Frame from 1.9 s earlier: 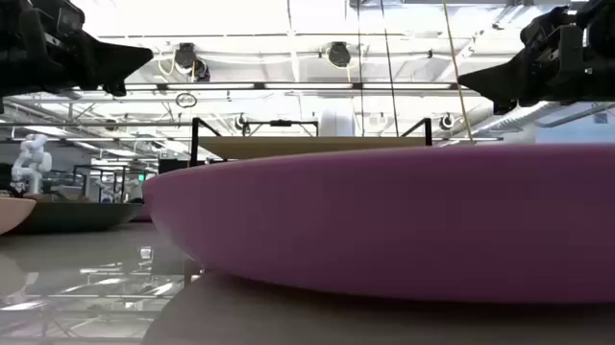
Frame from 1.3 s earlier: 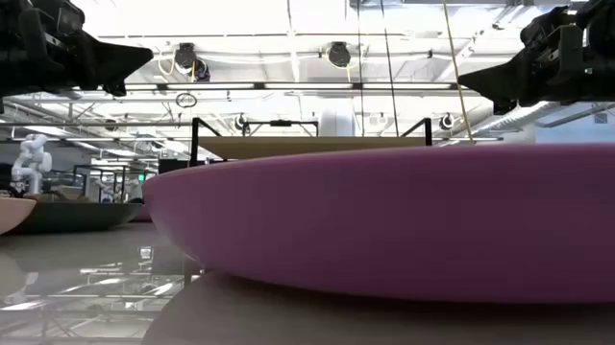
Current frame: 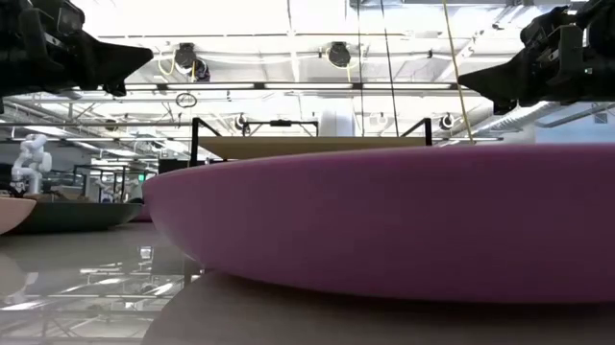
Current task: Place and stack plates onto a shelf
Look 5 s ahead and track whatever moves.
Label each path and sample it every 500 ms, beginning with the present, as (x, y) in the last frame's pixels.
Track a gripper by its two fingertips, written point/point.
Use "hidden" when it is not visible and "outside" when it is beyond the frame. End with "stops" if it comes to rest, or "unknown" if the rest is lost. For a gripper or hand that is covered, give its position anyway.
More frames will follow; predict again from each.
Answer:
robot's right gripper: (457, 90)/(457, 90) (457, 90)/(457, 90) (457, 90)/(457, 90) (456, 71)/(456, 71) outside (409, 45)/(409, 45) (375, 10)/(373, 12) (378, 106)/(366, 109) (380, 197)/(370, 191) (379, 210)/(374, 205) (344, 127)/(343, 127)

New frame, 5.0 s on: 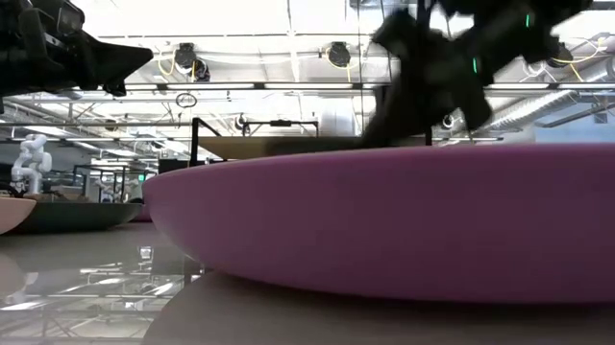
dark green plate: (344, 153) (355, 32) (359, 100) (355, 131) (353, 131) stops
robot's left gripper: (151, 54)/(151, 54) (151, 54)/(151, 54) (151, 54)/(151, 54) (151, 54)/(151, 54) (151, 54)/(151, 54) (151, 54)/(151, 54) (151, 54)/(151, 54) (151, 54)/(151, 53) (140, 16)/(140, 16) outside (164, 18)/(163, 17)
robot's right gripper: (344, 127)/(343, 127) (349, 15)/(349, 15) (346, 89)/(346, 89) (339, 128)/(339, 128) (338, 130)/(340, 129) (344, 101)/(347, 101) outside/(363, 6) outside outside outside outside

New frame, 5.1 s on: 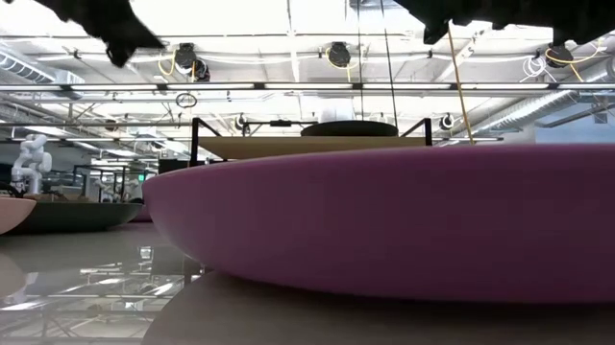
purple plate: (127, 212) (127, 212) (127, 212) (127, 212) (127, 212) (127, 212) (127, 212) (100, 208) (108, 172) (149, 100) (240, 72)
robot's left gripper: (167, 57)/(167, 56) (138, 144)/(137, 144) (148, 162)/(143, 167) (148, 169)/(149, 173) (146, 180)/(152, 182) (137, 207)/(142, 213) (137, 215)/(138, 217) (118, 212)/(118, 212) (126, 167)/(126, 167) (167, 87)/(167, 87) (259, 56)/(259, 56)
robot's right gripper: outside outside outside/(387, 0) outside outside outside outside outside outside outside outside

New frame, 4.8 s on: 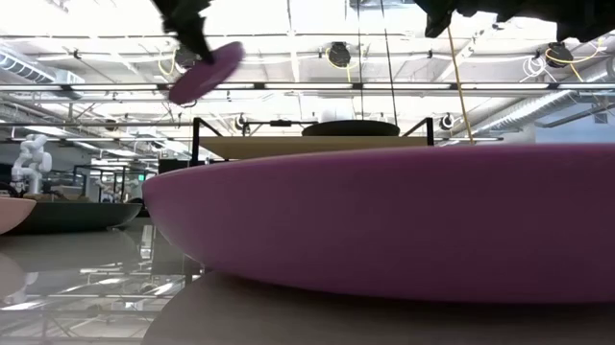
purple plate: (206, 73) (291, 70) (340, 80) (344, 106) (347, 116) (350, 122) stops
robot's left gripper: (217, 63)/(217, 63) (305, 51)/(305, 51) (331, 84)/(331, 84) (335, 94)/(335, 95) (332, 76)/(334, 79) outside outside outside outside stops
robot's right gripper: outside outside outside outside outside outside (416, 3)/(413, 14) (449, 74)/(447, 80) (478, 135)/(480, 137) (476, 164)/(480, 163) (471, 191)/(475, 188)

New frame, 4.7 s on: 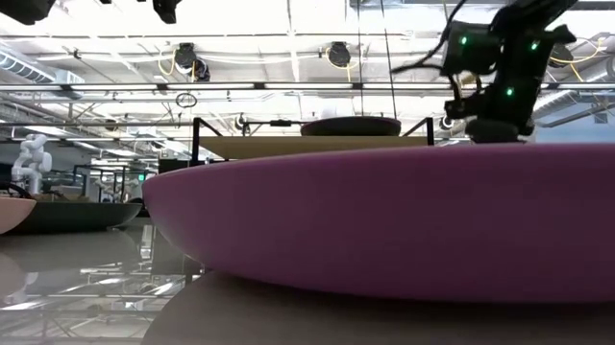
red plate: hidden hidden hidden hidden hidden hidden (411, 73) (354, 76) (349, 98) (352, 109) (352, 116)
robot's right gripper: (480, 178)/(484, 176) (475, 198)/(480, 195) (490, 218)/(495, 214) (488, 218)/(488, 217) (463, 185)/(463, 185) (446, 112)/(446, 112) (402, 41)/(402, 41) (344, 53)/(344, 53) (345, 87)/(345, 87) (346, 90)/(349, 91) (342, 56)/(346, 61)

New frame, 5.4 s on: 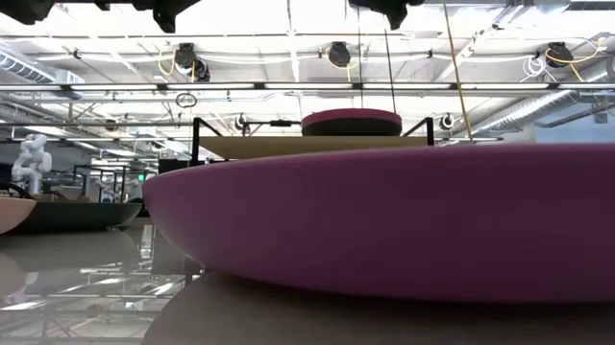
purple plate: (413, 222) (413, 222) (413, 222) (413, 222) (413, 222) (413, 222) (408, 205) (401, 183) (394, 161) (370, 98) (346, 35)
robot's left gripper: outside (220, 4)/outside (205, 51)/(201, 40) (163, 121)/(151, 112) (203, 139)/(164, 147) (197, 134)/(148, 157) (219, 154)/(165, 181) (224, 192)/(171, 217) (216, 219)/(164, 244) (249, 175)/(248, 176) (294, 23)/(294, 23)

